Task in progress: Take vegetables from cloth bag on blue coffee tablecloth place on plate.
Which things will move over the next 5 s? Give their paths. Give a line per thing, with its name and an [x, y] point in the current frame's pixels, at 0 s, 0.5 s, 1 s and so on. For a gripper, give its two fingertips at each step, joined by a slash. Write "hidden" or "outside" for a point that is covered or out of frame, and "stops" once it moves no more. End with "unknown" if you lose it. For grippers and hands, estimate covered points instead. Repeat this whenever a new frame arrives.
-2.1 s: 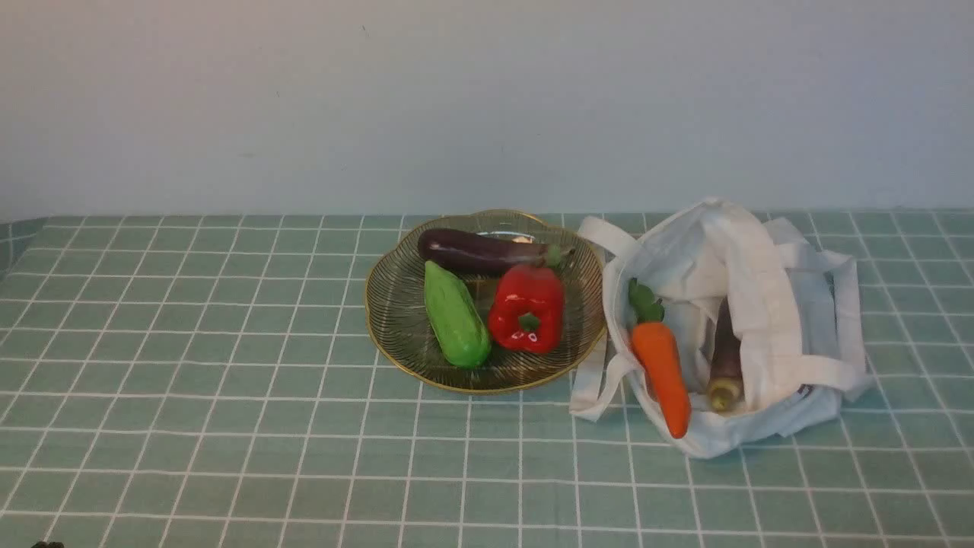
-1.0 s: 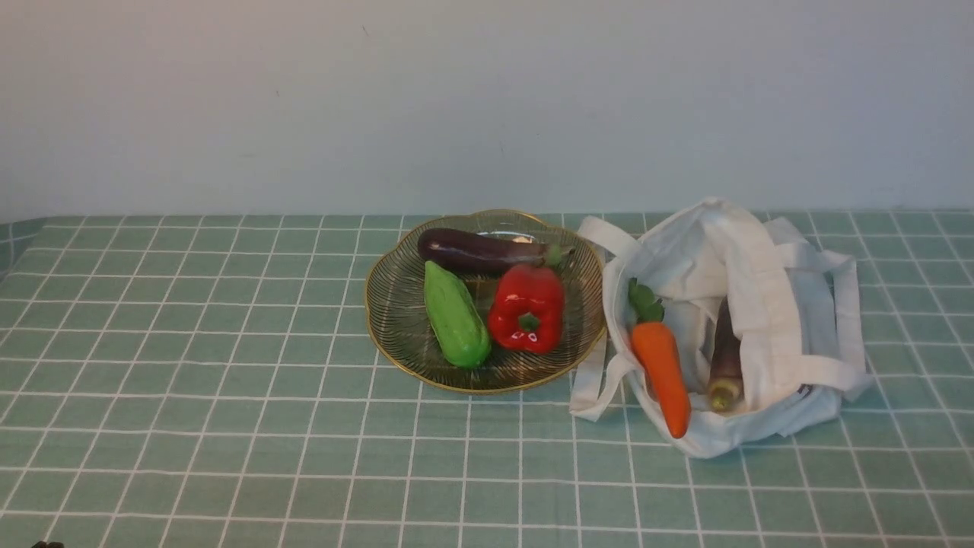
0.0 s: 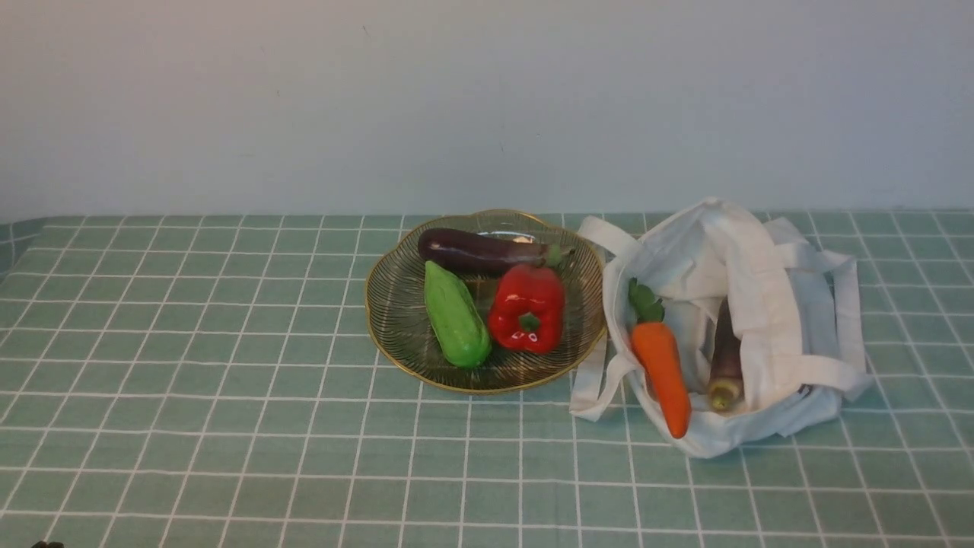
dark purple eggplant with pale stem: [726, 344] [726, 344] [726, 344] [726, 344] [730, 346] [742, 349] [743, 331] [737, 330] [675, 281] [547, 215] [476, 275]
robot's right gripper: outside outside [797, 364]/[800, 365] [693, 342]/[722, 347] [705, 361]/[762, 370] [713, 362]/[771, 379] [723, 376]/[755, 386] [732, 328]/[763, 341] [703, 309]/[736, 320] [484, 259]/[514, 263] [461, 302]/[500, 315]

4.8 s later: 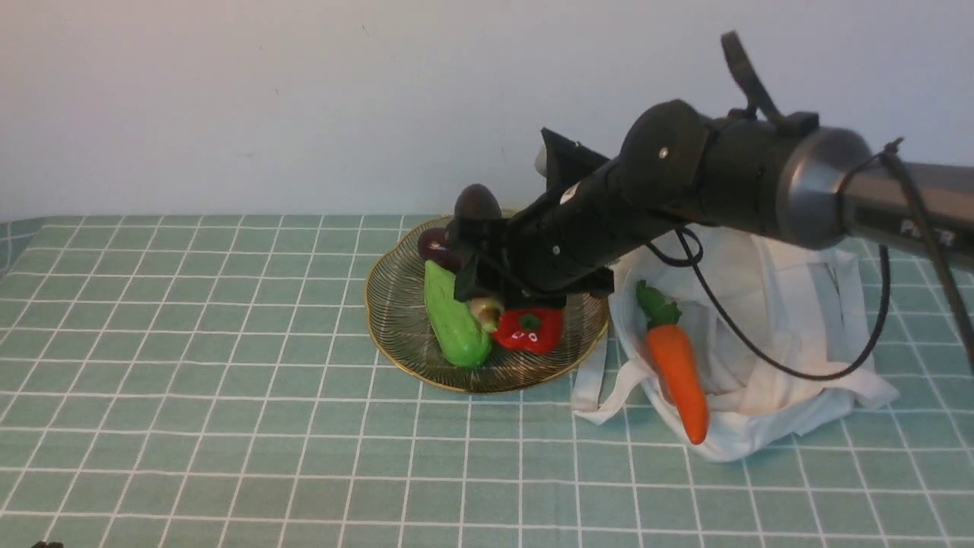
dark purple eggplant with pale stem: [481, 254] [468, 307] [464, 321] stops
green gourd: [457, 315] [433, 325] stops
robot's right gripper: [460, 284]/[490, 292] [452, 300]/[510, 318] [495, 208]/[538, 214] [828, 87]/[829, 87] outside outside outside outside outside stops

